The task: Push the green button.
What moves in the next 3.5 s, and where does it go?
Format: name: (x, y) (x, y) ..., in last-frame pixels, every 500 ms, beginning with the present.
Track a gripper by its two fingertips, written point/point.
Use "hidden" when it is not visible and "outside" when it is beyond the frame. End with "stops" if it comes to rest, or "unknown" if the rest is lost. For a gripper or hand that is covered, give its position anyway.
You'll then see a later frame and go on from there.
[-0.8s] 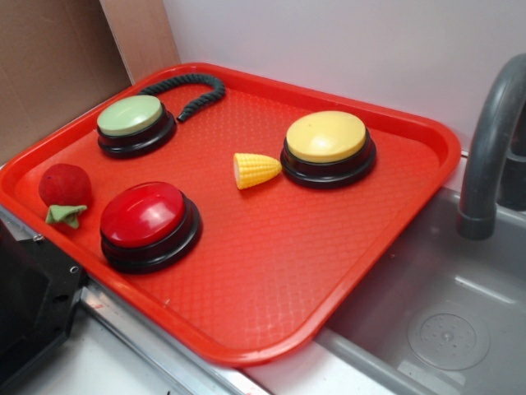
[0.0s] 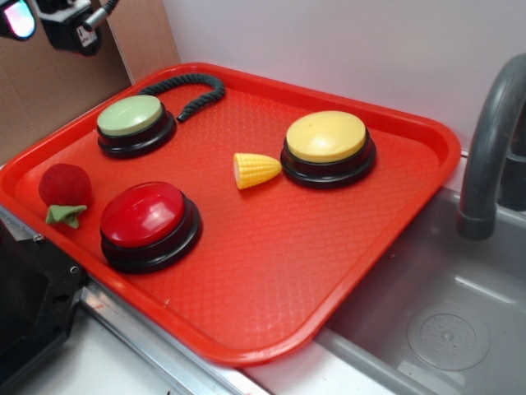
robot's right gripper: (29, 41)/(83, 54) (67, 77)/(125, 78) (99, 97)/(150, 94) (108, 112)/(158, 110) (105, 114)/(155, 113) (92, 102)/(144, 101) (87, 87)/(139, 85) (79, 71)/(133, 68)

